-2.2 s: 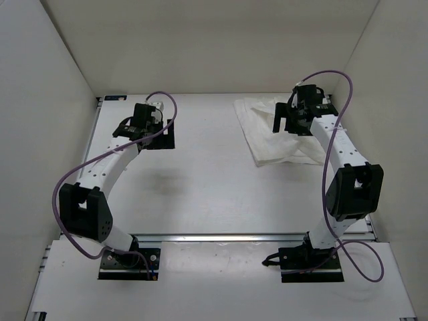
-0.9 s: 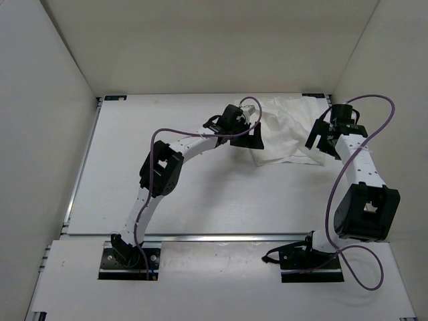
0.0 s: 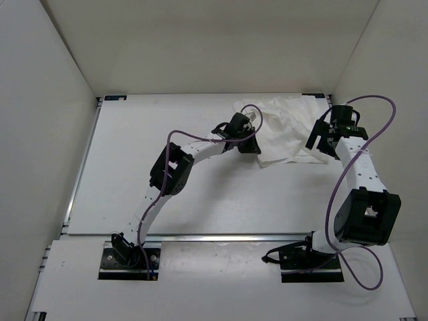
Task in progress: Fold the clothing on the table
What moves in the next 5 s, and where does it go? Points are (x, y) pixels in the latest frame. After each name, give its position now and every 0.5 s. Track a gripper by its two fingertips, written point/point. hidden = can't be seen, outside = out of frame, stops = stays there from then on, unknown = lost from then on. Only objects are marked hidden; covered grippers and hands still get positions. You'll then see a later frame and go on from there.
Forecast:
white pleated skirt: (283, 131) (249, 134) (186, 140) (200, 172) (200, 172) (200, 172) (200, 172) (199, 171) (200, 171) (207, 176) (215, 183)
robot's left gripper: (258, 153)/(258, 153) (227, 100)/(227, 100) (216, 83)/(216, 83) (206, 142)/(225, 144) (172, 119)/(192, 117) (162, 139)/(181, 135) (153, 146)/(172, 141) (150, 150)/(168, 144) (152, 148)/(169, 142) (205, 140)/(218, 143) (210, 154)/(223, 154)
robot's right gripper: (312, 149)/(334, 157) (310, 145)/(332, 153) (302, 132)/(324, 139) (295, 137)/(318, 143) (227, 159)/(248, 153) (197, 175)/(215, 162) (187, 187)/(203, 173) (188, 192)/(200, 182) (197, 183)/(197, 183) (234, 176)/(234, 176) (248, 179)/(248, 179)

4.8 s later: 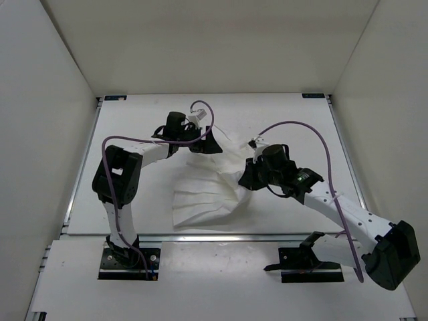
white pleated skirt: (212, 181) (219, 185) (220, 182) (230, 143) (223, 104) (229, 161) (220, 151) (227, 146) (230, 155) (228, 154) (225, 153)
robot's left gripper: (210, 149)/(222, 151) (213, 156)/(225, 156) (220, 154)/(220, 154) (201, 94)/(202, 94) (186, 95)/(187, 95) (180, 127)/(181, 127) (197, 116)/(198, 116) (192, 85)/(193, 85) (189, 165)/(190, 165) (183, 151)/(184, 150) (178, 153)/(179, 153)
robot's right gripper: (240, 182)/(240, 182) (243, 184)/(243, 184) (242, 180)/(242, 180) (267, 111)/(267, 111) (261, 114)/(261, 114) (257, 142)/(257, 142) (265, 122)/(265, 122) (268, 87)/(268, 87) (257, 173)/(257, 173) (257, 158)/(257, 158) (248, 149)/(248, 149)

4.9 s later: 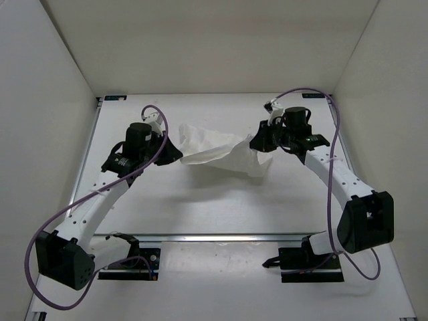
white pleated skirt: (224, 151) (227, 158) (228, 164) (226, 163) (228, 165) (230, 170) (230, 170) (230, 170) (230, 168) (224, 160) (221, 158)
robot's left gripper: (180, 152)/(182, 152) (157, 160)/(178, 157) (177, 184)/(194, 191) (185, 199)/(200, 199) (184, 201)/(198, 198) (180, 199)/(196, 195) (182, 190)/(197, 187) (183, 190)/(198, 186) (184, 191)/(197, 187) (186, 204)/(197, 198) (190, 195)/(191, 195)
robot's right gripper: (250, 146)/(250, 146) (258, 174)/(258, 174) (255, 170)/(255, 170) (247, 168)/(247, 168) (254, 171)/(270, 170) (250, 179)/(265, 183) (255, 205)/(268, 213) (257, 214)/(264, 219) (262, 212)/(262, 212) (257, 194)/(257, 194) (257, 191)/(257, 191)

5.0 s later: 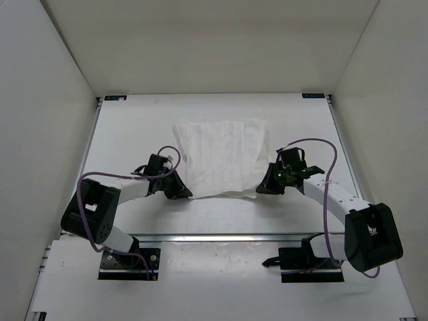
white pleated skirt: (221, 158) (221, 155) (220, 144) (219, 132) (214, 140) (212, 156) (216, 144) (212, 133) (210, 137) (211, 153) (211, 146)
robot's left gripper: (190, 195)/(191, 195) (188, 180)/(189, 179) (187, 149)/(189, 148) (183, 137)/(185, 137) (180, 163)/(181, 162) (177, 175)/(178, 175) (181, 146)/(182, 146) (177, 145)/(179, 144) (177, 160)/(178, 160) (174, 174)/(175, 174) (175, 124)/(177, 123)
robot's right gripper: (257, 191)/(257, 191) (260, 185)/(260, 185) (260, 144)/(260, 144) (256, 129)/(256, 129) (253, 157)/(253, 157) (251, 181)/(251, 181) (257, 144)/(257, 144) (249, 139)/(249, 139) (244, 157)/(244, 157) (247, 173)/(247, 173) (250, 119)/(250, 119)

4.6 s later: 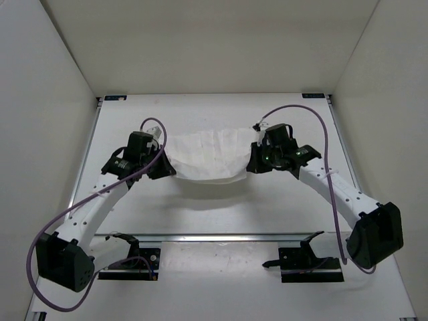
white pleated skirt: (211, 156) (211, 144) (210, 132) (210, 125) (210, 125) (211, 124) (211, 124) (211, 124) (211, 124) (212, 125) (213, 136)
robot's left gripper: (174, 170)/(176, 169) (177, 126)/(178, 126) (168, 127)/(185, 117) (162, 127)/(177, 121) (174, 134)/(174, 133) (176, 141)/(176, 141) (174, 145)/(174, 145) (164, 140)/(180, 134) (168, 139)/(179, 135) (178, 143)/(178, 143) (176, 155)/(176, 155)
robot's right gripper: (248, 169)/(248, 169) (248, 114)/(248, 114) (259, 115)/(276, 117) (240, 119)/(255, 117) (253, 122)/(259, 122) (251, 127)/(253, 127) (253, 133)/(254, 133) (251, 126)/(264, 125) (248, 125)/(260, 125) (252, 131)/(252, 131) (251, 146)/(251, 146)

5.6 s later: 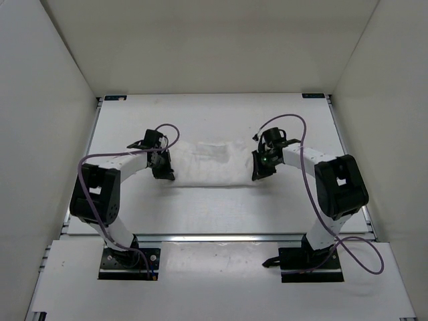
robot's left gripper: (173, 178)/(173, 178) (168, 175)/(180, 172) (164, 169)/(174, 166) (173, 171)/(173, 171) (187, 175)/(187, 175) (185, 177)/(185, 177) (185, 177)/(185, 177) (194, 176)/(194, 176) (204, 172)/(204, 172) (214, 166)/(214, 166) (206, 163)/(206, 163)
robot's right gripper: (253, 179)/(253, 179) (251, 174)/(266, 175) (254, 176)/(273, 176) (254, 180)/(268, 180) (255, 179)/(272, 181) (255, 178)/(274, 180) (260, 177)/(262, 177) (266, 169)/(266, 169) (241, 142)/(241, 142) (221, 150)/(221, 150) (214, 152)/(214, 152)

